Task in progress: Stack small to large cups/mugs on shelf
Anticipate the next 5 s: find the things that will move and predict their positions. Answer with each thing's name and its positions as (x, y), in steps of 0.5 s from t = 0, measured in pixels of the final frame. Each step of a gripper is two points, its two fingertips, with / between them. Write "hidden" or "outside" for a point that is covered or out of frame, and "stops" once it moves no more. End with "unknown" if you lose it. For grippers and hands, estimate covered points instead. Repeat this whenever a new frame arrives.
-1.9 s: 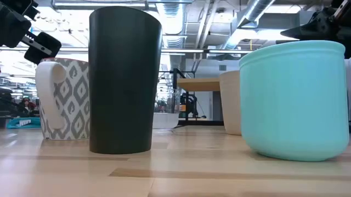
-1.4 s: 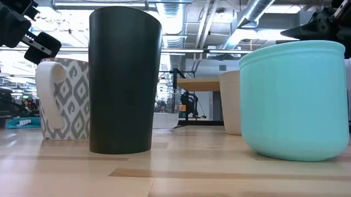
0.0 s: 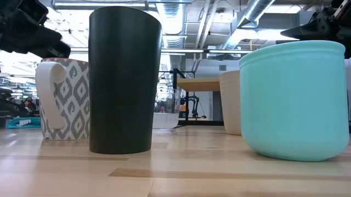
tall black cup: (124, 80) (124, 80) (124, 80) (124, 80) (124, 80) (124, 80) (124, 80) (124, 80) (124, 80) (124, 80) (137, 67)
robot's left gripper: (59, 37)/(59, 37) (76, 44)/(76, 44) (88, 51)/(88, 51) (89, 53)/(89, 53) (90, 55)/(90, 55) outside outside outside (125, 28)/(119, 4) (129, 61)/(122, 46) (126, 60)/(124, 49)
robot's right gripper: (281, 35)/(277, 44) (281, 35)/(277, 44) (282, 36)/(277, 44) (281, 37)/(277, 46) (281, 35)/(277, 45) outside outside outside outside outside outside

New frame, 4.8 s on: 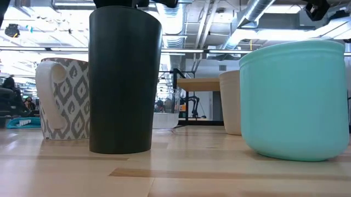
tall black cup: (124, 80) (157, 48) (191, 16) hidden hidden hidden hidden hidden hidden hidden hidden
robot's left gripper: (128, 67)/(123, 56) (127, 57)/(126, 54) (148, 14)/(148, 13) outside outside outside outside outside outside outside outside

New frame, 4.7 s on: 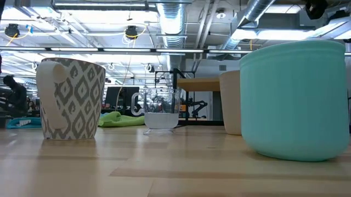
tall black cup: hidden hidden hidden hidden hidden (184, 10) (194, 28) (196, 41) (193, 49) (190, 58) (191, 56)
robot's left gripper: outside outside outside outside outside (172, 8)/(172, 8) (181, 28)/(181, 28) (179, 40)/(179, 40) (181, 49)/(181, 49) (180, 51)/(180, 51) (183, 49)/(183, 49)
robot's right gripper: outside outside outside/(284, 5) stops

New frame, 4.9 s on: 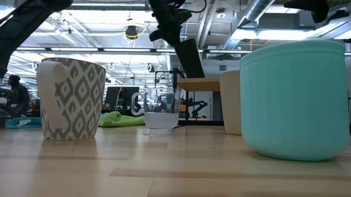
tall black cup: (190, 59) (195, 47) (191, 54) (190, 57) (195, 58) (198, 59) (198, 59) (198, 59) (198, 59) (199, 59) (232, 47)
robot's left gripper: (180, 50)/(180, 50) (182, 41)/(182, 41) (179, 50)/(179, 50) (179, 50)/(181, 49) (185, 46)/(189, 45) (188, 38)/(192, 36) outside outside stops
robot's right gripper: outside/(284, 6) outside/(284, 6) outside/(284, 6) outside/(284, 6) outside/(284, 6) outside outside (208, 25)/(213, 31) (199, 40)/(207, 46) (203, 50)/(208, 53) (216, 45)/(216, 45)

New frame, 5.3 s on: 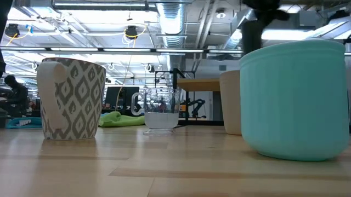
tall black cup: (252, 41) (278, 47) (279, 60) hidden hidden hidden hidden hidden hidden hidden hidden
robot's left gripper: outside outside outside outside outside outside outside outside outside (200, 19)/(206, 10) (217, 66)/(231, 60)
robot's right gripper: (255, 35)/(255, 35) (286, 41)/(286, 41) (286, 47)/(286, 47) (287, 49)/(287, 49) (288, 51)/(289, 51) (286, 51)/(290, 51) (285, 51)/(289, 51) (282, 50)/(290, 50) (277, 18)/(285, 21) outside outside

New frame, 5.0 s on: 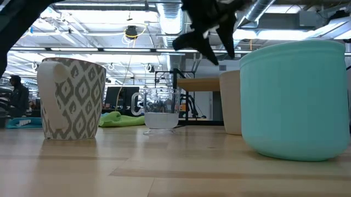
beige cup: (241, 102) (243, 102) (255, 76) (261, 35) (224, 8) (206, 7) hidden hidden hidden hidden hidden
robot's left gripper: (217, 66)/(231, 60) (223, 86)/(234, 82) (230, 83)/(230, 83) (247, 18)/(247, 18) outside outside outside outside outside outside outside

